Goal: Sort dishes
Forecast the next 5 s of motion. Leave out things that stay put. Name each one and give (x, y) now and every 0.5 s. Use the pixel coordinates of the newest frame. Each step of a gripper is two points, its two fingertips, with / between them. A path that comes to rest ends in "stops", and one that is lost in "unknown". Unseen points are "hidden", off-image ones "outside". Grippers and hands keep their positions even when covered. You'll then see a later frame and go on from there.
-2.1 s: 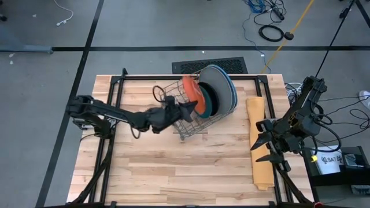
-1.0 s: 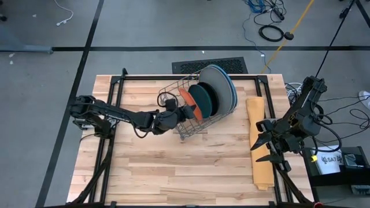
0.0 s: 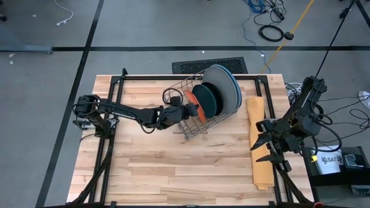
orange plate: (195, 106) (196, 107) (197, 107) (195, 109) (195, 108) (191, 100) (193, 99) (195, 99) (196, 100) (198, 102) (200, 103)
robot's left gripper: (198, 104)/(199, 104) (197, 105)/(201, 104) (197, 102)/(201, 101) (194, 105)/(199, 105) (196, 105)/(199, 105) (200, 102)/(200, 102) (201, 104)/(201, 104) (201, 106)/(201, 106) (201, 104)/(201, 104) (204, 105)/(204, 105) (205, 108)/(205, 108)

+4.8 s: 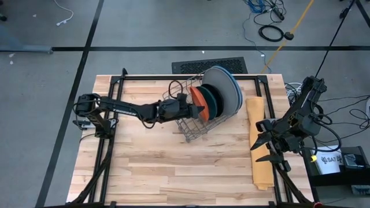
orange plate: (199, 103) (202, 102) (198, 106) (193, 110) (193, 110) (197, 108) (200, 106) (200, 108) (203, 104) (205, 101) (203, 103)
robot's left gripper: (205, 107)/(205, 107) (207, 105)/(207, 105) (205, 111)/(205, 111) (201, 115)/(201, 115) (200, 115)/(200, 115) (203, 115)/(203, 115) (205, 112)/(205, 112) (206, 113)/(206, 113) (208, 109)/(208, 109) (212, 108)/(212, 108) (211, 112)/(211, 112)

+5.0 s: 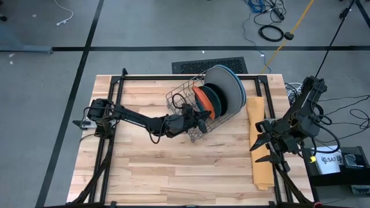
orange plate: (203, 103) (199, 106) (197, 107) (196, 108) (195, 109) (193, 110) (192, 111) (191, 113) stops
wire dish rack: (205, 106) (202, 107) (201, 107) (201, 107) (200, 107) (200, 107) (199, 109) (198, 110) stops
dark teal plate: (208, 102) (206, 104) (205, 104) (204, 105) (203, 105) (203, 105) (202, 106) (201, 108) stops
black plate: (215, 99) (212, 101) (212, 102) (211, 102) (210, 103) (210, 103) (209, 104) (209, 106) stops
large gray plate: (223, 91) (220, 93) (220, 94) (219, 94) (219, 94) (218, 95) (218, 96) (218, 99) (219, 101) stops
large blue plate: (228, 88) (225, 91) (224, 91) (224, 92) (223, 92) (223, 92) (223, 94) (223, 97) (224, 99) stops
robot's left gripper: (211, 112)/(211, 112) (209, 115)/(209, 115) (207, 116)/(207, 116) (206, 117)/(206, 117) (205, 117)/(210, 120) (206, 118)/(211, 121) (202, 121)/(208, 123) (200, 125)/(206, 128) (200, 126)/(206, 131) stops
robot's right gripper: (255, 161)/(251, 151) (255, 161)/(250, 151) (255, 162)/(250, 151) (255, 161)/(251, 151) (255, 161)/(251, 151) (255, 161)/(250, 151) (255, 161)/(251, 151) (255, 161)/(251, 151) (243, 147)/(241, 137) (218, 127)/(218, 126) (199, 114)/(199, 114)

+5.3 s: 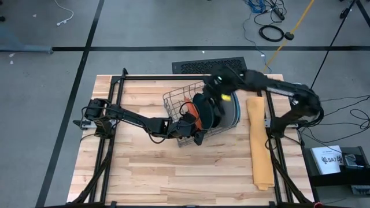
orange plate: (193, 115) (193, 115) (193, 116) (192, 119) (191, 122) (188, 124) (185, 126) (182, 127) stops
wire dish rack: (200, 112) (200, 112) (201, 114) (203, 117) (203, 120) (201, 123) (198, 125) (193, 126) stops
dark teal plate: (203, 110) (203, 111) (204, 112) (205, 117) (205, 121) (202, 124) (200, 126) (195, 127) stops
black plate: (210, 109) (210, 110) (211, 112) (213, 116) (212, 121) (210, 125) (208, 126) (202, 128) stops
large gray plate: (220, 102) (220, 103) (221, 105) (223, 110) (224, 116) (222, 122) (219, 123) (213, 126) stops
large blue plate: (225, 101) (225, 101) (226, 103) (229, 109) (229, 115) (227, 121) (224, 122) (219, 125) stops
robot's left gripper: (202, 127)/(207, 132) (201, 127)/(207, 132) (201, 127)/(207, 133) (202, 130)/(207, 136) (195, 129)/(201, 138) (191, 131)/(198, 143) (188, 133)/(195, 145) (182, 133)/(188, 146) (177, 132)/(182, 143) (172, 131)/(176, 141) (161, 114)/(166, 123)
robot's right gripper: (199, 105)/(199, 105) (190, 99)/(190, 99) (189, 106)/(189, 106) (191, 111)/(191, 111) (192, 112)/(192, 112) (191, 114)/(191, 114) (184, 117)/(184, 117) (185, 118)/(185, 118) (188, 122)/(188, 122) (189, 125)/(189, 125) (191, 125)/(191, 125)

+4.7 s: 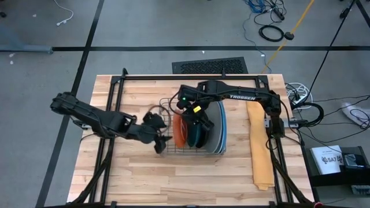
robot's left gripper: (168, 127)/(173, 138) (155, 109)/(158, 115) (159, 125)/(159, 125) (143, 117)/(143, 117) (142, 119)/(142, 119) (143, 120)/(143, 120) (141, 114)/(141, 114) stops
robot's right gripper: (190, 126)/(190, 126) (197, 123)/(197, 123) (224, 121)/(224, 121) (232, 127)/(232, 127) (240, 123)/(240, 123) (236, 129)/(236, 129) (237, 135)/(237, 135) stops

